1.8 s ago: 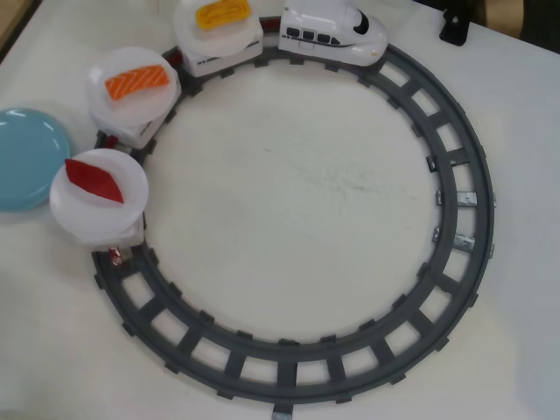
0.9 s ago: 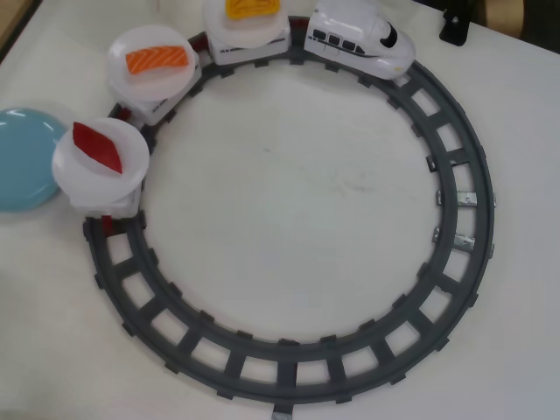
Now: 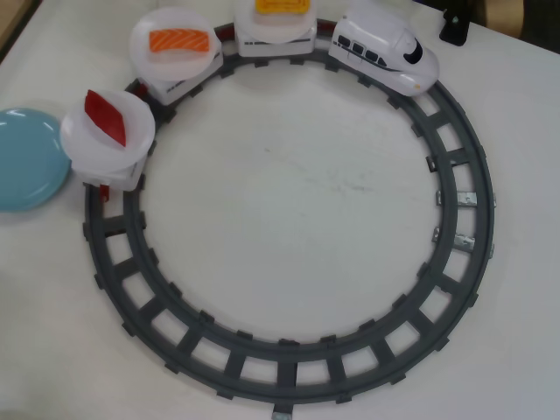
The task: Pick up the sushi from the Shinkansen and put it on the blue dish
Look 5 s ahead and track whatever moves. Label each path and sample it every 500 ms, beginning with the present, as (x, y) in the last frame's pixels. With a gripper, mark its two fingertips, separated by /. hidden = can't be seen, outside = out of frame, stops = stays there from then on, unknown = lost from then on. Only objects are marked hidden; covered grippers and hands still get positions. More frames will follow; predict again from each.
yellow egg sushi: (283, 1) (300, 2) (317, 4) (333, 7) (349, 11) (365, 17) (381, 24) (396, 31) (410, 41) (423, 51) (436, 62)
orange salmon sushi: (179, 40) (193, 31) (208, 25) (223, 19) (239, 15) (255, 12) (271, 10) (287, 11) (304, 12) (321, 14) (338, 17)
red tuna sushi: (105, 117) (113, 102) (122, 87) (132, 73) (143, 60) (156, 49) (170, 38) (184, 28) (199, 20) (215, 13) (231, 9)
white Shinkansen toy locomotive: (384, 48) (398, 56) (411, 66) (423, 76) (434, 88) (444, 101) (452, 115) (460, 130) (466, 145) (471, 163) (475, 180)
train car with white plate: (276, 15) (292, 15) (309, 17) (325, 20) (341, 24) (356, 30) (371, 36) (385, 44) (400, 53) (414, 64) (426, 75)
train car with white plate: (176, 54) (190, 45) (205, 38) (220, 32) (235, 26) (251, 22) (267, 18) (282, 18) (299, 18) (316, 20) (332, 23)
train car with white plate: (109, 138) (116, 123) (125, 108) (135, 94) (145, 81) (157, 70) (169, 60) (182, 50) (196, 41) (211, 33) (227, 27)
white robot gripper: outside outside outside outside outside outside (68, 230)/(67, 241) (118, 264)/(115, 276) (154, 294)/(147, 305) (160, 297)/(152, 309) (163, 290)/(156, 303)

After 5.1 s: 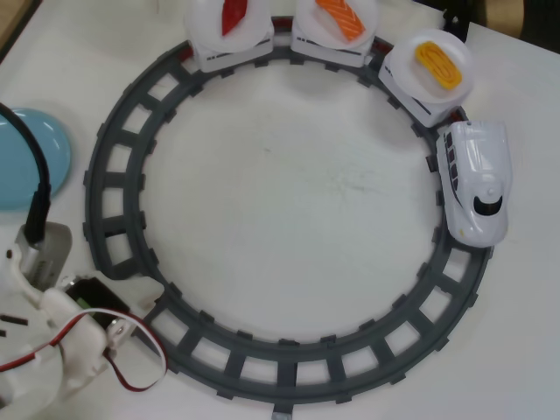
yellow egg sushi: (438, 65) (450, 79) (460, 92) (468, 108) (477, 123) (482, 140) (486, 157) (489, 174) (490, 192) (488, 209) (485, 228)
orange salmon sushi: (341, 18) (356, 22) (371, 26) (386, 33) (401, 42) (414, 52) (427, 63) (439, 75) (450, 87) (458, 102) (467, 116)
red tuna sushi: (235, 9) (251, 5) (268, 3) (285, 3) (304, 3) (321, 5) (338, 7) (355, 12) (373, 17) (389, 24) (404, 32)
white Shinkansen toy locomotive: (476, 183) (478, 199) (479, 215) (477, 233) (473, 250) (465, 266) (458, 281) (448, 296) (437, 311) (423, 324) (408, 336)
train car with white plate: (429, 77) (441, 89) (452, 102) (460, 117) (469, 132) (475, 148) (481, 163) (484, 179) (487, 195) (486, 213) (483, 230)
train car with white plate: (335, 24) (351, 29) (366, 35) (381, 43) (396, 51) (409, 61) (423, 71) (435, 84) (446, 96) (456, 110) (465, 125)
train car with white plate: (230, 25) (246, 21) (262, 18) (279, 15) (296, 15) (312, 17) (328, 20) (344, 25) (361, 31) (375, 38) (390, 46)

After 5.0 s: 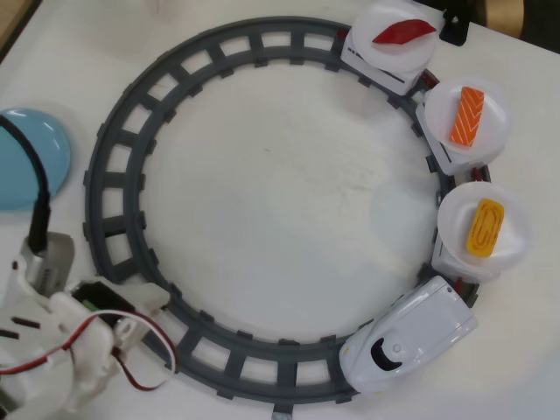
yellow egg sushi: (485, 228) (480, 245) (473, 261) (464, 278) (453, 293) (440, 308) (426, 321) (411, 333) (394, 342) (375, 350) (355, 355)
orange salmon sushi: (467, 116) (474, 133) (478, 148) (482, 164) (483, 181) (483, 199) (481, 216) (478, 233) (472, 250) (464, 266) (455, 281)
red tuna sushi: (404, 32) (418, 43) (431, 54) (444, 66) (455, 79) (466, 94) (475, 110) (482, 126) (488, 144) (492, 161) (493, 180)
white Shinkansen toy locomotive: (408, 336) (391, 346) (374, 355) (356, 362) (335, 367) (314, 369) (293, 370) (271, 369) (251, 364) (232, 358) (214, 351)
train car with white plate: (483, 230) (477, 248) (471, 264) (463, 280) (452, 295) (440, 310) (426, 322) (412, 335) (395, 344) (377, 353) (358, 359)
train car with white plate: (465, 125) (472, 140) (477, 155) (482, 170) (485, 187) (486, 205) (483, 222) (480, 238) (474, 255) (467, 271) (457, 287)
train car with white plate: (390, 46) (405, 56) (418, 66) (430, 77) (441, 90) (452, 104) (460, 119) (469, 133) (476, 148) (481, 164) (484, 181)
white robot gripper: (169, 297)/(164, 310) (186, 305)/(181, 323) (200, 305)/(196, 354) (204, 305)/(202, 375) (198, 304)/(198, 377) (187, 303)/(190, 375) (211, 309)/(213, 379) (251, 327)/(253, 395) (291, 329)/(294, 397) (314, 325)/(316, 394) (317, 327)/(320, 394)

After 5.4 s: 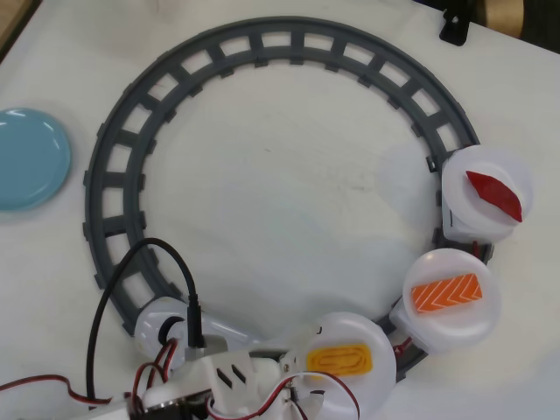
yellow egg sushi: (339, 360) (319, 363) (298, 364) (274, 346) (255, 323) (188, 257) (95, 200) (25, 177) (1, 160) (1, 147) hidden
orange salmon sushi: (447, 293) (435, 306) (421, 319) (405, 330) (389, 339) (370, 347) (352, 353) (332, 357) (311, 360) (291, 360) (270, 357)
red tuna sushi: (494, 195) (493, 213) (491, 231) (485, 249) (479, 266) (471, 282) (460, 298) (447, 313) (432, 327) (416, 340) (397, 350)
white Shinkansen toy locomotive: (199, 345) (184, 333) (169, 322) (156, 309) (146, 296) (137, 283) (129, 267) (121, 251) (115, 234) (111, 216) (108, 198)
train car with white plate: (343, 365) (322, 367) (301, 369) (280, 369) (260, 366) (241, 361) (222, 355) (204, 347) (187, 336) (170, 324) (155, 310)
train car with white plate: (450, 299) (437, 312) (423, 325) (407, 337) (391, 346) (373, 354) (354, 361) (334, 366) (314, 368) (293, 369) (271, 367)
train car with white plate: (487, 194) (487, 209) (484, 227) (479, 244) (473, 261) (465, 276) (455, 292) (444, 306) (431, 319) (417, 331) (399, 342)
white robot gripper: (320, 329)/(323, 394) (313, 332)/(316, 395) (289, 341)/(290, 402) (279, 321)/(282, 366) (264, 299)/(269, 338) (191, 232)/(202, 271) (94, 179)/(109, 213) (24, 161)/(37, 192) (0, 146)/(11, 178) (0, 132)/(10, 166) outside

